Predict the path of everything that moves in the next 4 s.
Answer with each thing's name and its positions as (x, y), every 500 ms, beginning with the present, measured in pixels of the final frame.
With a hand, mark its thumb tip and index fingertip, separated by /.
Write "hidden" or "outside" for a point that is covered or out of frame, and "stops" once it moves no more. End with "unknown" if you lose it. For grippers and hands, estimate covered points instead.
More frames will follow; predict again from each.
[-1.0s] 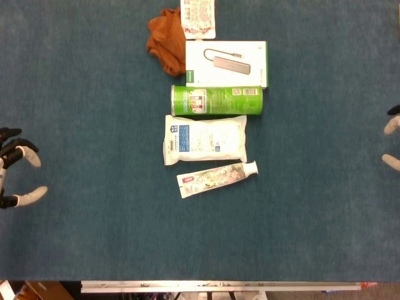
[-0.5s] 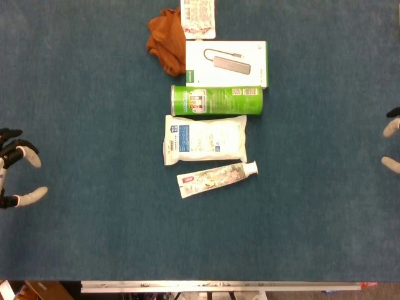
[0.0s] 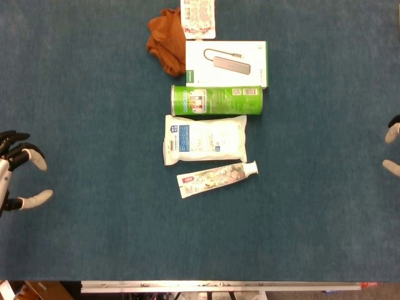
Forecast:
left robot hand: (52, 192)/(45, 169) (56, 194)/(43, 176) (61, 197)/(19, 196) (66, 200)/(18, 198) (67, 202)/(20, 199) (68, 209)/(24, 204) (53, 204)/(22, 204) (43, 195)/(19, 200) (39, 192)/(17, 197)
right robot hand: (384, 163)/(387, 141) (383, 166)/(399, 161) (376, 175)/(399, 167) (371, 178)/(399, 171) (359, 193)/(399, 184) (353, 224)/(394, 204) (373, 252)/(398, 225) (398, 261)/(399, 234) (392, 257)/(399, 232)

